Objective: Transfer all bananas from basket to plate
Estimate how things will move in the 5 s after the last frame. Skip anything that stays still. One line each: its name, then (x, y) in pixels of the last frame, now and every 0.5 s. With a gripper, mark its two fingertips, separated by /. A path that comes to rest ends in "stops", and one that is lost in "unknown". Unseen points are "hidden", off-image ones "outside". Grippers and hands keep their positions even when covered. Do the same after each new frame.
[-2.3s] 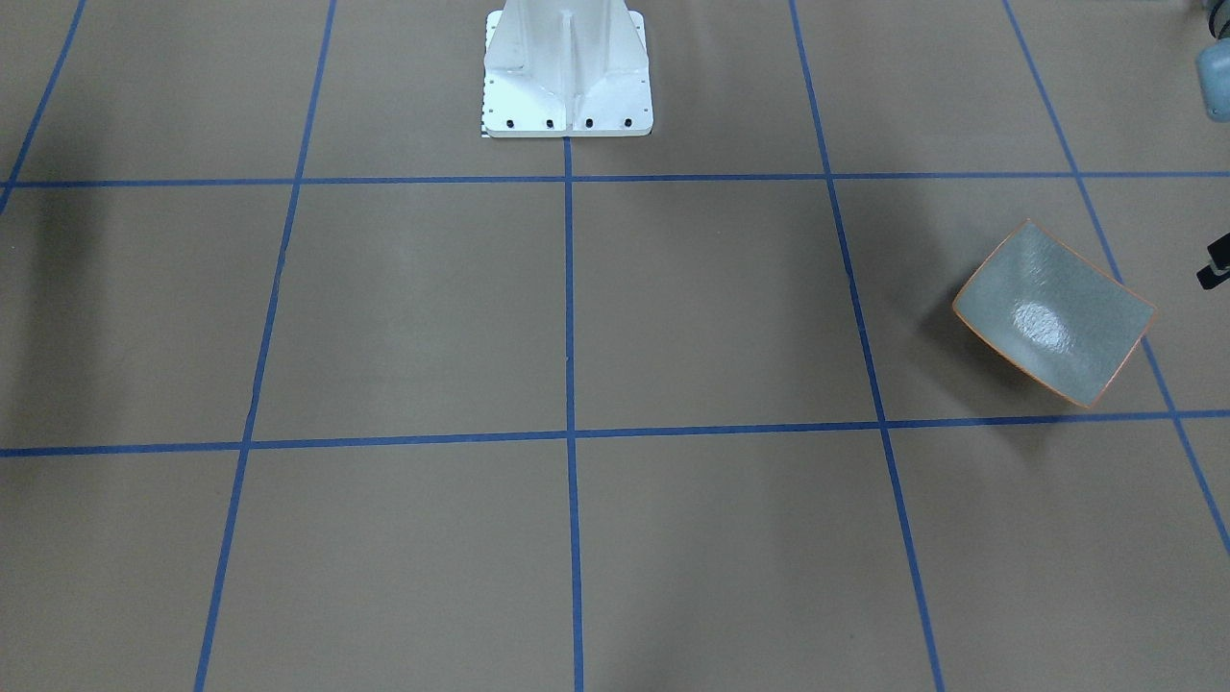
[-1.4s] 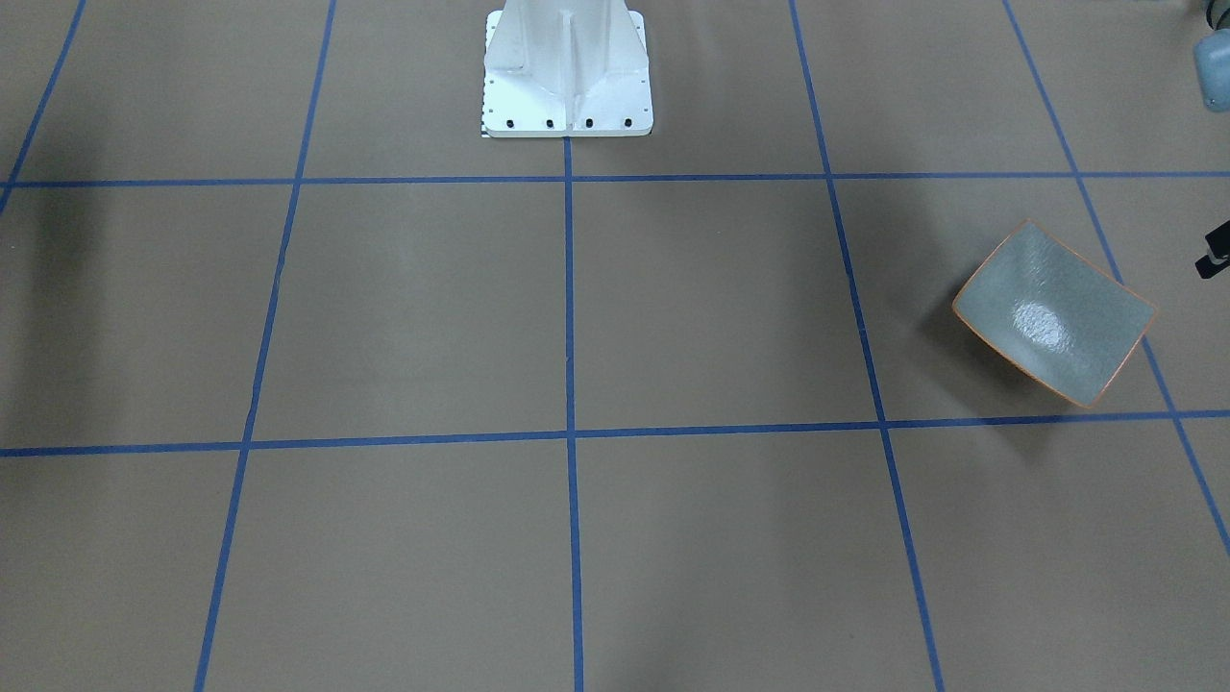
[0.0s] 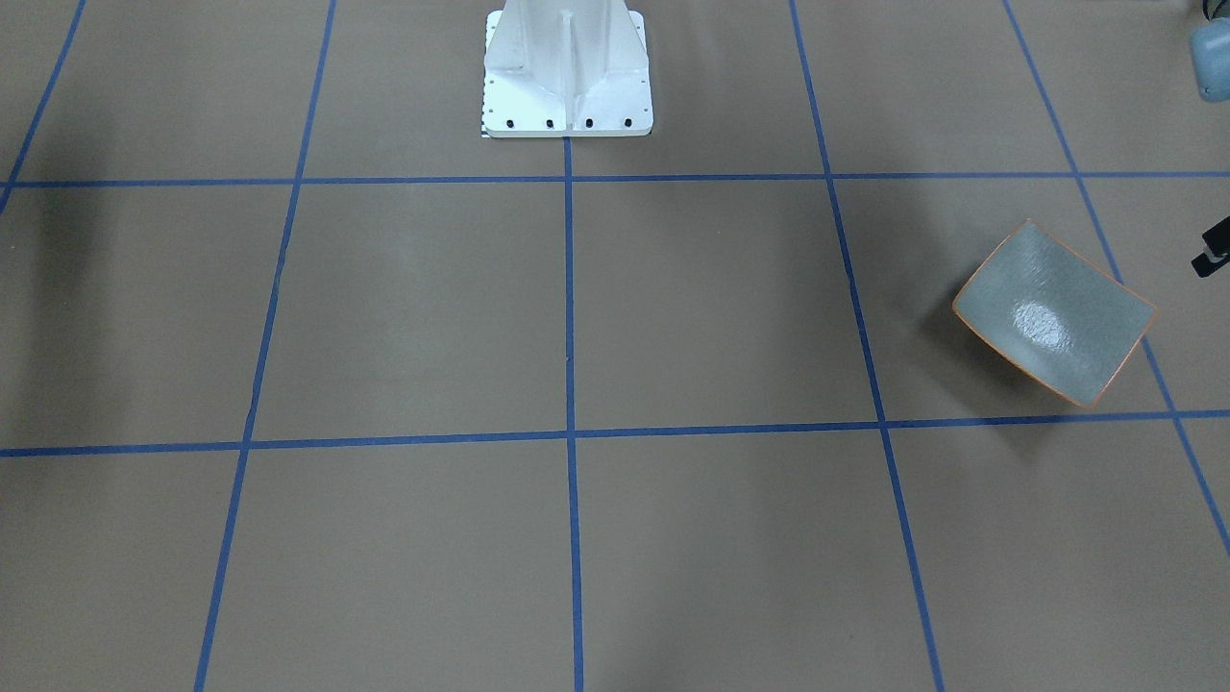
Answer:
robot's left gripper: outside/(1200, 271) outside/(1198, 270) outside/(1196, 270) outside/(1175, 270) outside/(1163, 269) (1220, 268)/(1153, 267) stops

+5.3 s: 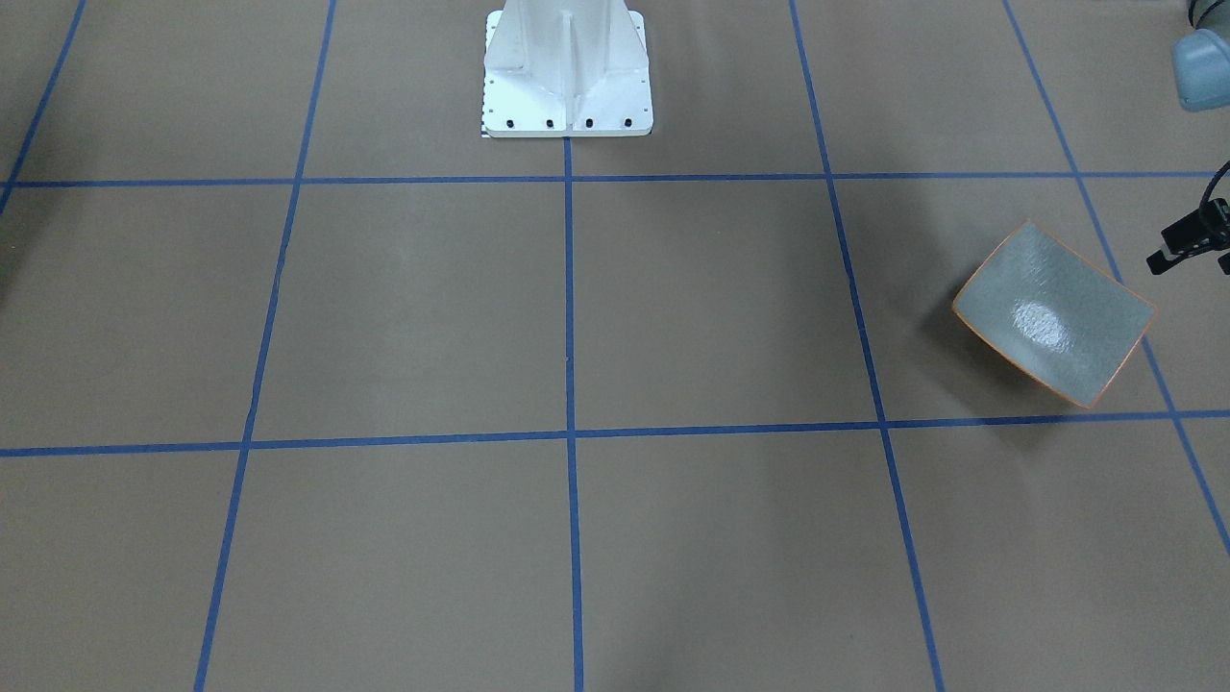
yellow banana: hidden hidden hidden hidden hidden hidden (12, 281) (210, 293) (399, 303) (429, 289) (458, 274)
robot's left gripper: (1220, 270)/(1153, 268) (1220, 269)/(1153, 268) (1220, 269)/(1153, 268) (1218, 269)/(1152, 268) (1213, 276)/(1145, 272) (1149, 305)/(1076, 291) (970, 317)/(901, 297) (823, 297)/(753, 266) (682, 260)/(614, 217) (591, 218)/(529, 165) (548, 209)/(487, 155)
robot's right gripper: outside outside outside outside outside outside outside (258, 325)/(220, 330) (414, 289)/(378, 292) (450, 277)/(415, 281) (471, 262)/(437, 270)

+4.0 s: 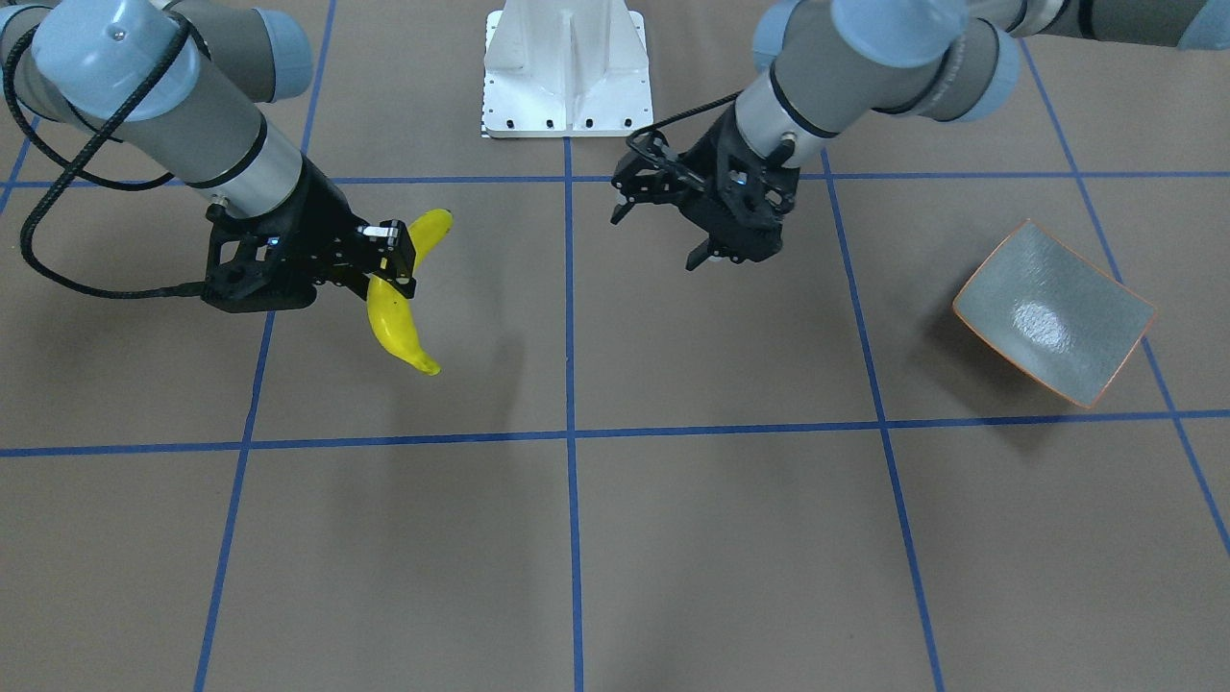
yellow banana: (398, 304) (427, 289) (457, 275) (479, 263) (489, 254) (491, 247) (524, 252) (594, 264) (739, 275) (883, 286) (1021, 297)
robot's left gripper: (688, 262)/(620, 219) (595, 220)/(533, 167) (549, 208)/(488, 154) (530, 213)/(468, 160) (518, 210)/(462, 162) (500, 201)/(474, 181) (498, 198)/(473, 180) (600, 229)/(576, 215) (741, 224)/(714, 215) (893, 215)/(864, 215) (999, 237)/(970, 238)
robot's right gripper: (410, 290)/(374, 293) (449, 277)/(414, 281) (470, 263)/(436, 271) (491, 248)/(457, 257) (497, 241)/(464, 251) (499, 231)/(466, 241) (506, 213)/(444, 235) (443, 233)/(374, 253) (404, 263)/(336, 277) (396, 285)/(328, 294) (395, 291)/(327, 299)

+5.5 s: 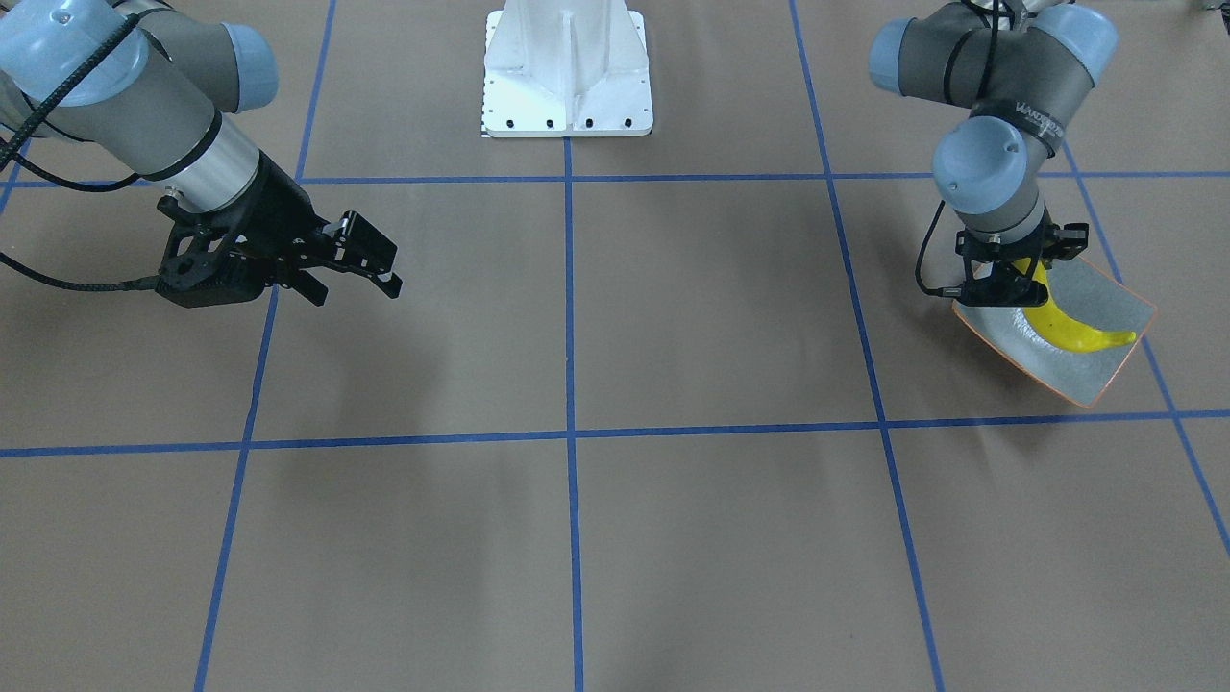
robot's left gripper: (1047, 262)/(1017, 262) (1065, 268)/(1034, 268) (1089, 273)/(1010, 272) (1016, 263)/(934, 259) (961, 257)/(879, 251) (956, 255)/(875, 251) stops
robot's right gripper: (395, 291)/(327, 299) (395, 291)/(327, 299) (388, 291)/(320, 298) (282, 295)/(215, 297) (24, 283)/outside outside outside outside outside outside outside

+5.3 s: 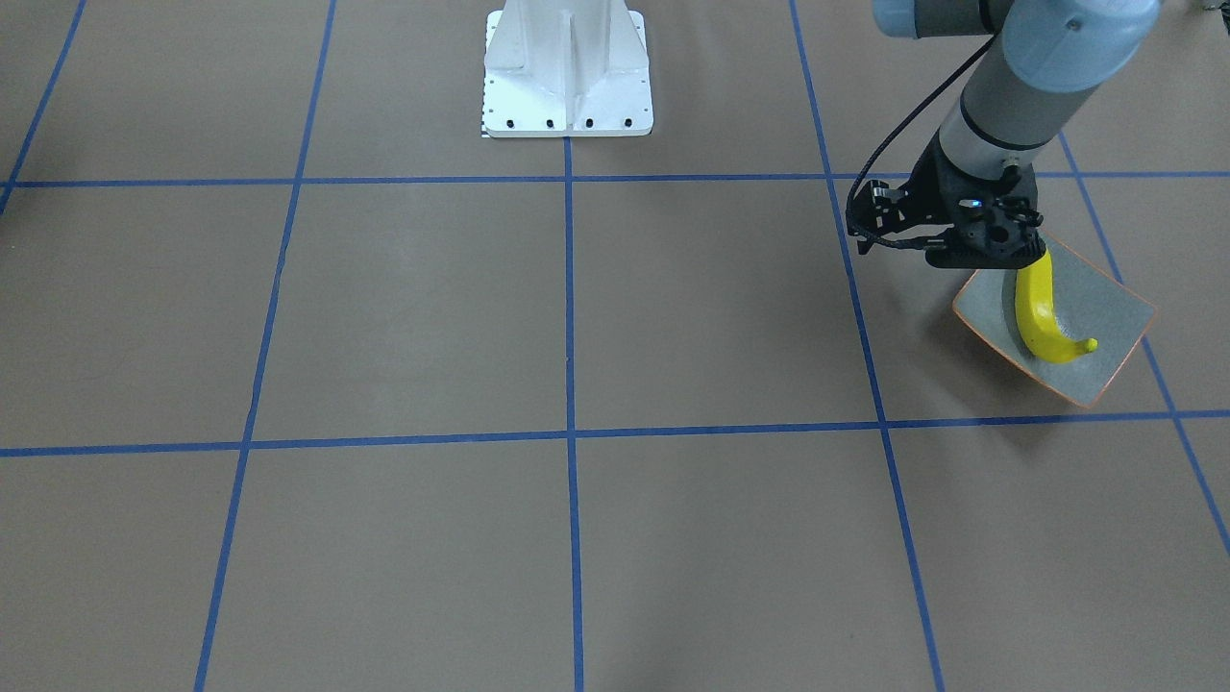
yellow banana: hidden hidden hidden hidden (130, 384) (340, 358) (491, 335) (517, 317) (544, 300) (565, 284) (565, 272)
robot's left gripper: (944, 249)/(864, 247) (928, 250)/(849, 247) (905, 265)/(829, 263) (883, 282)/(811, 284) (837, 291)/(767, 294) (756, 265)/(687, 272) (685, 244)/(616, 254) (635, 263)/(569, 280) (620, 265)/(557, 286) (608, 276)/(545, 301) (604, 281)/(546, 304)
robot's right gripper: outside outside outside outside (118, 346)/(87, 350) (383, 318)/(350, 321) (501, 278)/(469, 286) (530, 267)/(497, 277) (544, 260)/(511, 270) (557, 242)/(525, 254) (558, 232)/(526, 244)

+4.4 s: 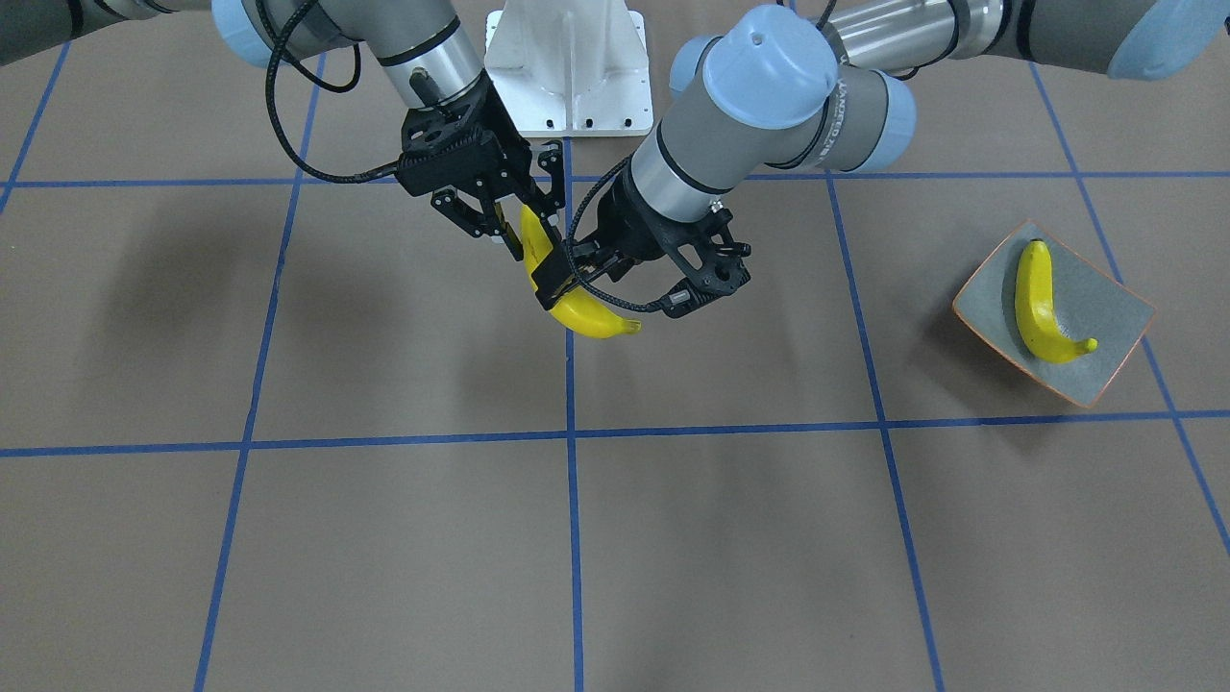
yellow banana: (565, 286) (565, 274) (567, 270) (570, 273) (620, 280) (745, 273) (894, 259) (994, 245) (1020, 266) (1040, 290) (1059, 314)
robot's left gripper: (609, 275)/(546, 299) (605, 280)/(546, 304) (599, 283)/(546, 305) (582, 289)/(555, 301) (607, 296)/(580, 308) (747, 293)/(719, 302) (894, 265)/(862, 275) (987, 268)/(954, 279) (1044, 293)/(1012, 307) (1063, 311)/(1030, 325) (1082, 309)/(1009, 339)
robot's right gripper: (555, 245)/(523, 256) (558, 234)/(526, 246) (558, 229)/(526, 242) (554, 231)/(528, 241) (549, 209)/(475, 237) (501, 225)/(428, 247) (469, 245)/(396, 263) (466, 253)/(393, 269) (467, 254)/(394, 270) (468, 253)/(395, 269) (457, 255)/(383, 271)

